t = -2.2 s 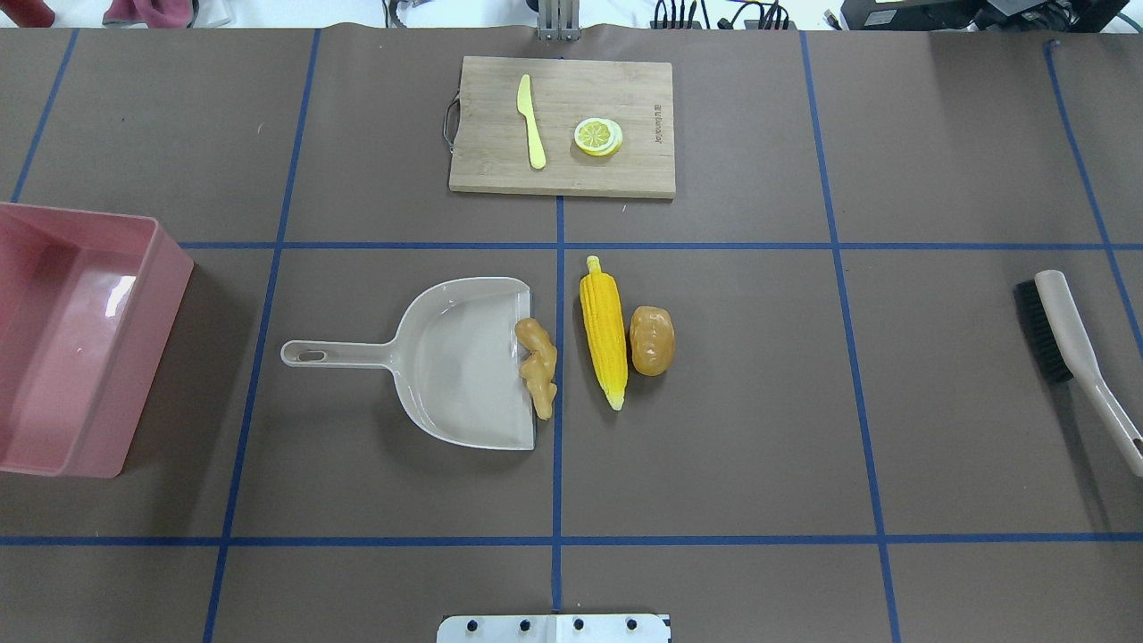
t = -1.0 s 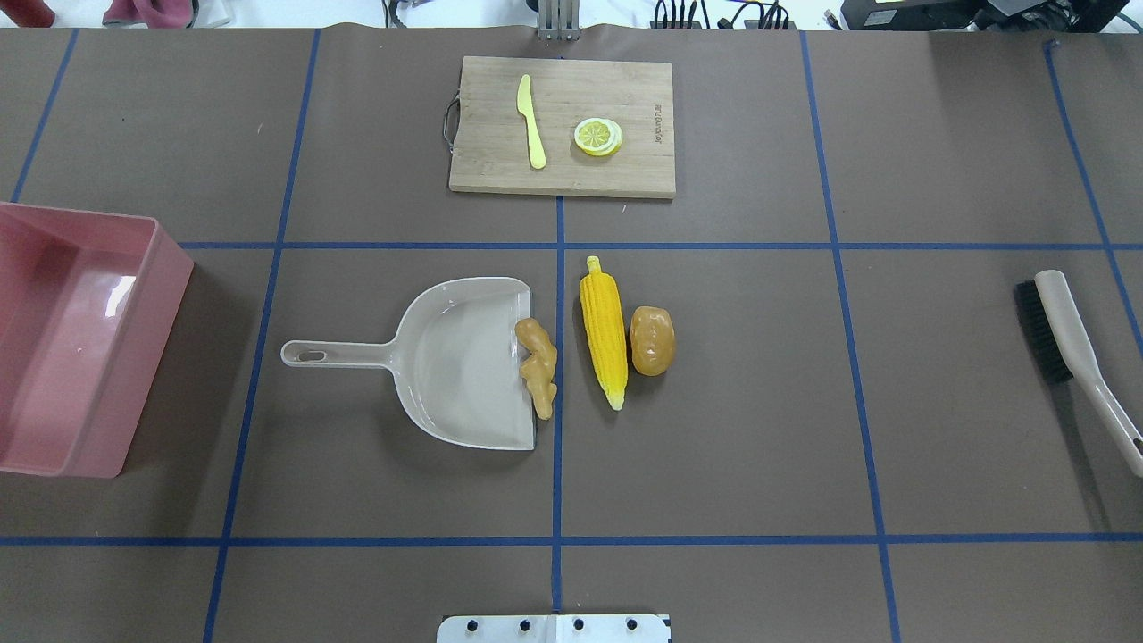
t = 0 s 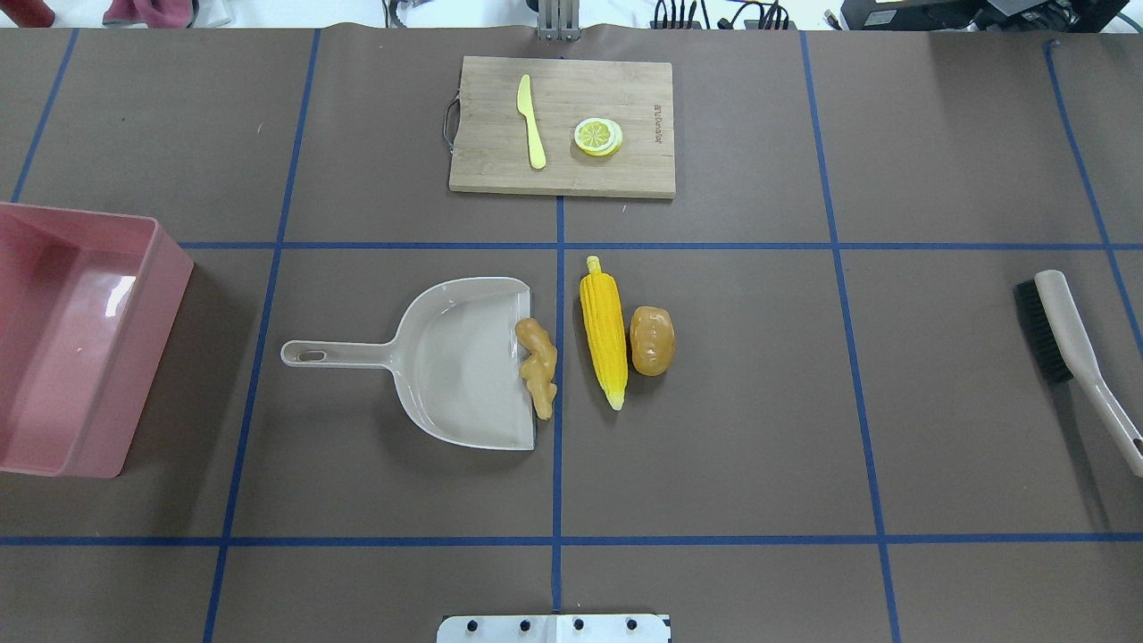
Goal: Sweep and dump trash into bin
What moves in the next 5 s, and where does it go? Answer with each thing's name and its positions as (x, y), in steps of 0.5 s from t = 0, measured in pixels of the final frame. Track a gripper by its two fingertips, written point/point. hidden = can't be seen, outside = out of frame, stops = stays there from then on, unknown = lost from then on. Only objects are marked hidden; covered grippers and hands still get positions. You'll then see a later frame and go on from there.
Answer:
white brush with black bristles: (1075, 355) (1075, 355) (1075, 355) (1075, 355) (1075, 355) (1075, 355) (1075, 355) (1074, 355) (1073, 355) (1051, 304) (1026, 249)
robot's left gripper: outside outside outside outside outside outside outside outside (112, 275)/(100, 350) (192, 273)/(174, 348) (235, 289)/(221, 362)
robot's right gripper: outside outside outside outside outside (1098, 404)/outside (1076, 419)/(1140, 409) (1076, 433)/(1137, 423) (1089, 435)/(1111, 431) (1094, 412)/(1113, 409) (1046, 337)/(1066, 333)

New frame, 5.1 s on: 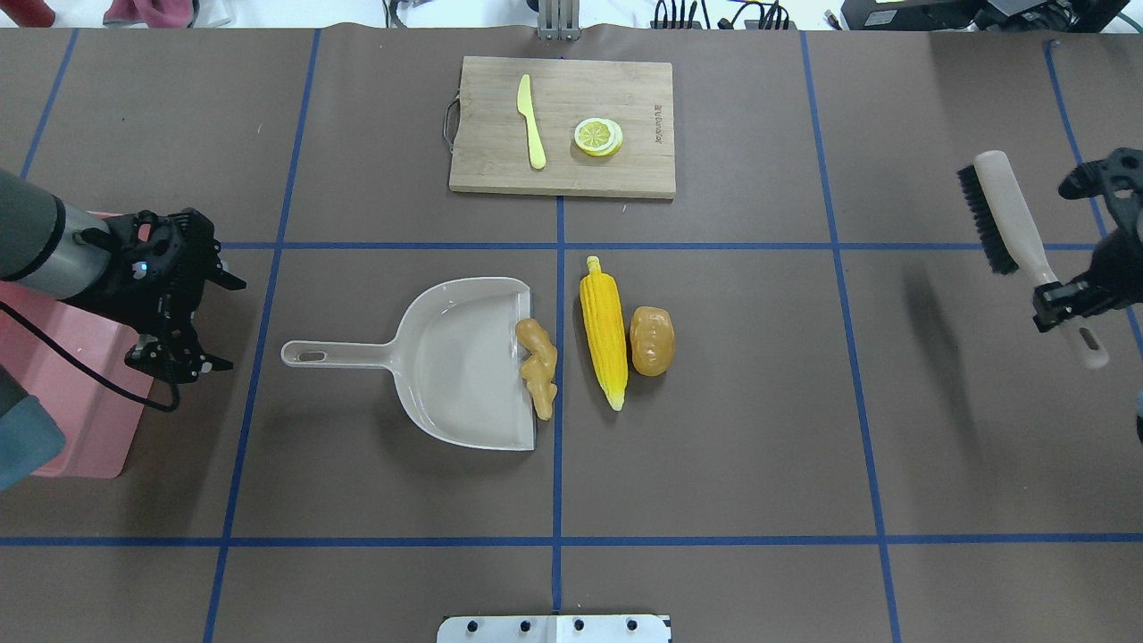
white brush with black bristles: (1023, 243) (940, 265) (858, 287) (774, 310) (715, 338) (664, 368) (625, 388) (583, 397) (536, 398) (563, 373) (596, 346)
yellow corn cob: (604, 332) (604, 332) (604, 332) (604, 332) (591, 332) (576, 331) (553, 329) (533, 319) (513, 310) (515, 312) (519, 316)
tan ginger root: (538, 366) (538, 366) (538, 366) (538, 366) (537, 366) (536, 366) (498, 363) (476, 360) (444, 351) stops
brown potato: (652, 339) (652, 339) (652, 339) (652, 339) (634, 345) (613, 352) (582, 364) (547, 376) (497, 387) (484, 391) (475, 395)
robot's left gripper: (242, 290)/(228, 363) (290, 293)/(282, 360) (319, 316)/(309, 382) (328, 329)/(317, 391) (333, 330)/(324, 391) (350, 328)/(344, 389) (348, 334)/(341, 394) (345, 337)/(337, 397) (340, 340)/(332, 399) (328, 344)/(320, 402) (332, 346)/(325, 398)
robot's right gripper: (1034, 330)/(1054, 325) (927, 299)/(947, 290) (856, 342)/(878, 333) (788, 386)/(809, 381) (714, 413)/(733, 408) (669, 447)/(689, 442) (634, 465)/(654, 460) (592, 475)/(612, 471) (542, 477)/(563, 473) (492, 477)/(514, 475) (487, 462)/(511, 463)

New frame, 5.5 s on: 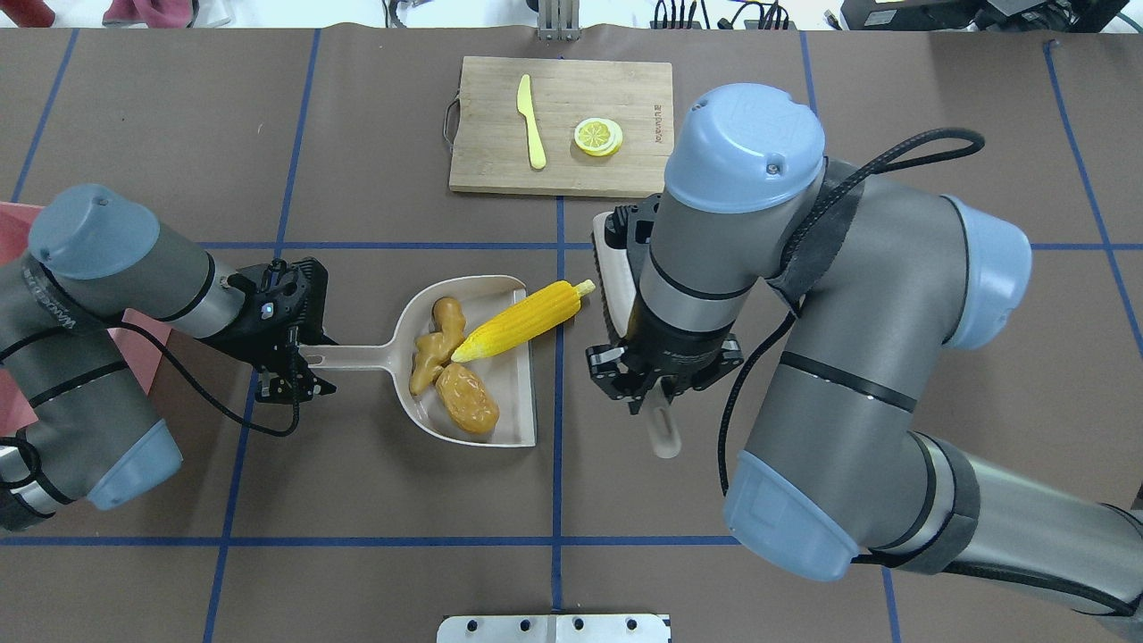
white dustpan: (443, 361) (443, 361) (443, 361) (443, 361) (443, 361) (443, 361) (443, 362) (444, 360) (455, 345) (436, 293) (332, 219)
white brush with black bristles: (629, 320) (645, 284) (643, 268) (588, 310) (556, 325) (536, 329) (553, 288) (605, 245) (741, 195) (872, 202) (970, 273)
yellow corn cob: (523, 320) (523, 320) (523, 320) (518, 322) (489, 334) (469, 343) (475, 349) (480, 350) (490, 334) (467, 281) (359, 205)
tan ginger root: (436, 345) (436, 345) (436, 345) (436, 345) (436, 344) (436, 343) (435, 345) (435, 344) (443, 331) (418, 284) (309, 217)
brown potato: (466, 398) (466, 398) (466, 398) (466, 398) (463, 404) (460, 411) (466, 416) (470, 417) (484, 400) (470, 347) (374, 268)
robot's left gripper: (333, 353)/(328, 392) (332, 351)/(327, 392) (328, 338)/(320, 400) (328, 336)/(320, 400) (326, 339)/(318, 400) (328, 351)/(323, 392) (328, 361)/(325, 384) (327, 360)/(324, 383) (335, 355)/(334, 378) (328, 326)/(330, 349) (198, 268)/(204, 290)
robot's right gripper: (627, 409)/(651, 406) (712, 361)/(732, 353) (698, 335)/(715, 325) (640, 388)/(657, 378) (583, 419)/(602, 411) (543, 420)/(563, 413) (530, 403)/(552, 397) (603, 326)/(626, 324) (740, 281)/(762, 280) (889, 274)/(911, 270) (983, 353)/(1004, 350)

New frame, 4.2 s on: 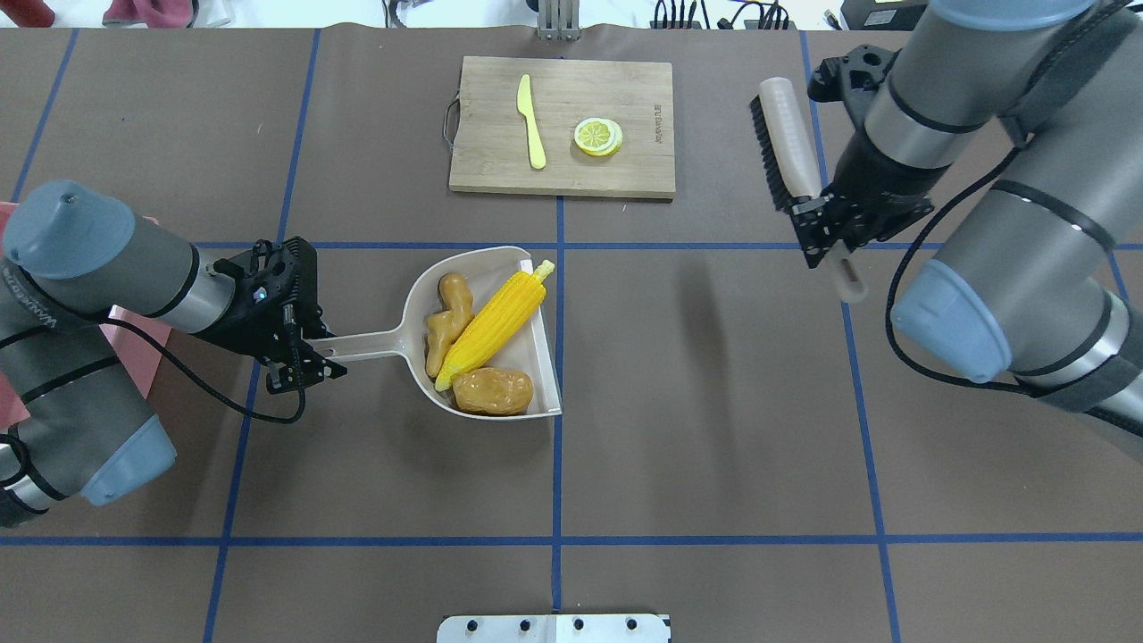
white dustpan: (463, 336) (421, 268) (259, 214) (50, 226) (4, 280) (0, 328) (0, 357) hidden hidden hidden hidden
white brush with black bristles: (800, 175) (915, 218) (989, 291) (1026, 317) (1027, 321) (1021, 327) stops
yellow corn cob: (497, 323) (450, 255) (279, 198) (46, 204) hidden hidden (50, 323) (67, 297) (91, 258) stops
tan ginger root: (448, 323) (400, 261) (291, 209) hidden hidden hidden (5, 318) (32, 286) stops
brown potato: (493, 391) (456, 321) (299, 260) (84, 262) (13, 319) (0, 366) (57, 381) (93, 372) stops
robot's left gripper: (340, 350)/(340, 373) (299, 305)/(302, 328) (100, 261)/(108, 283) outside outside outside outside outside outside outside outside
robot's right gripper: (802, 266)/(824, 263) (931, 296)/(952, 292) (1010, 379)/(1032, 377) (1046, 398)/(1067, 396) (1038, 396)/(1059, 394) (1027, 407)/(1048, 407) (1017, 414)/(1037, 414) (1010, 414)/(1031, 414) (990, 403)/(1058, 404) (1026, 316)/(1097, 323) outside

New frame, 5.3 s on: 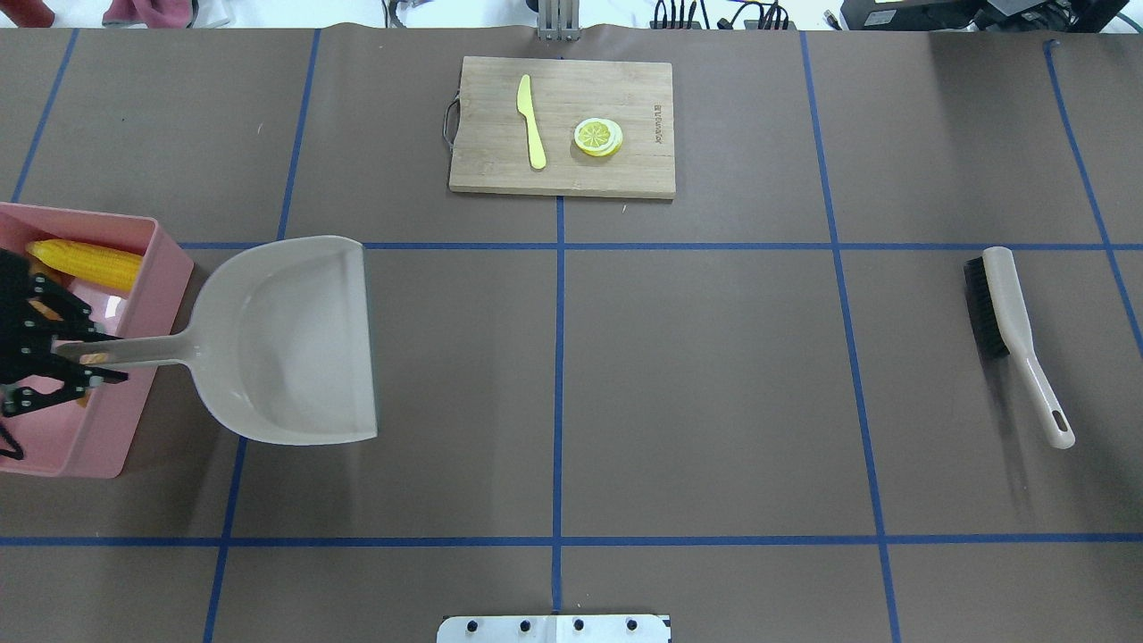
white dustpan: (261, 343) (404, 372) (441, 373) (446, 377) (446, 381) stops
robot's left gripper: (128, 349)/(124, 377) (299, 361)/(294, 386) (327, 360)/(323, 384) (329, 364)/(325, 387) (330, 366)/(326, 390) (331, 368)/(326, 391) (332, 363)/(324, 398) (323, 341)/(306, 408) (243, 288)/(234, 359) (52, 222)/(68, 286) outside

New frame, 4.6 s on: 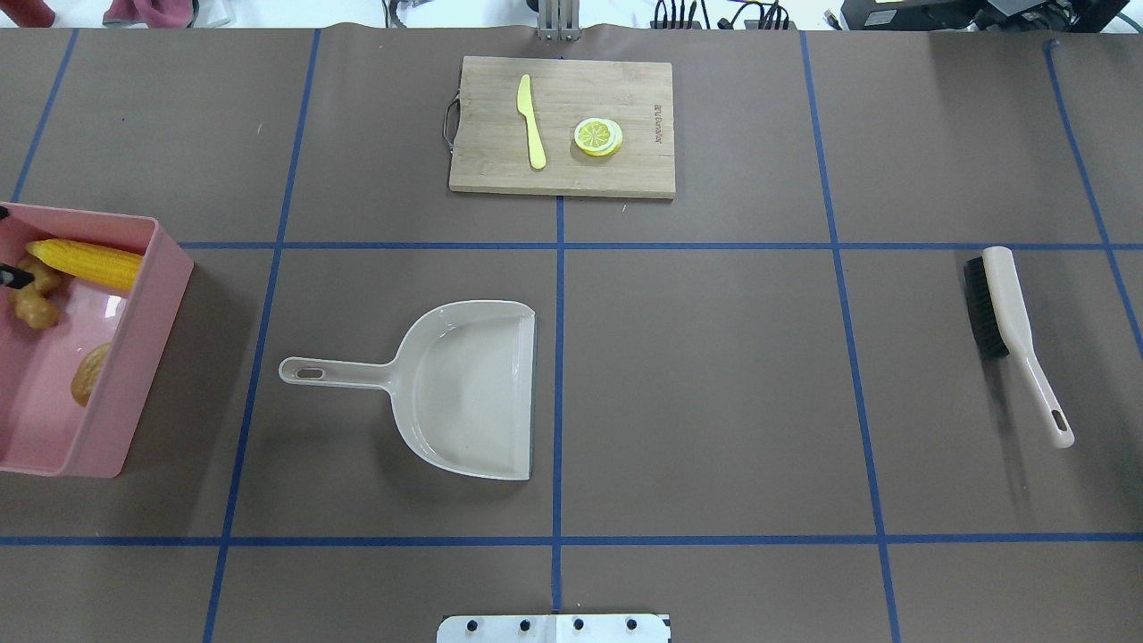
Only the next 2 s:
robot's left gripper: outside/(12, 280) outside outside outside outside

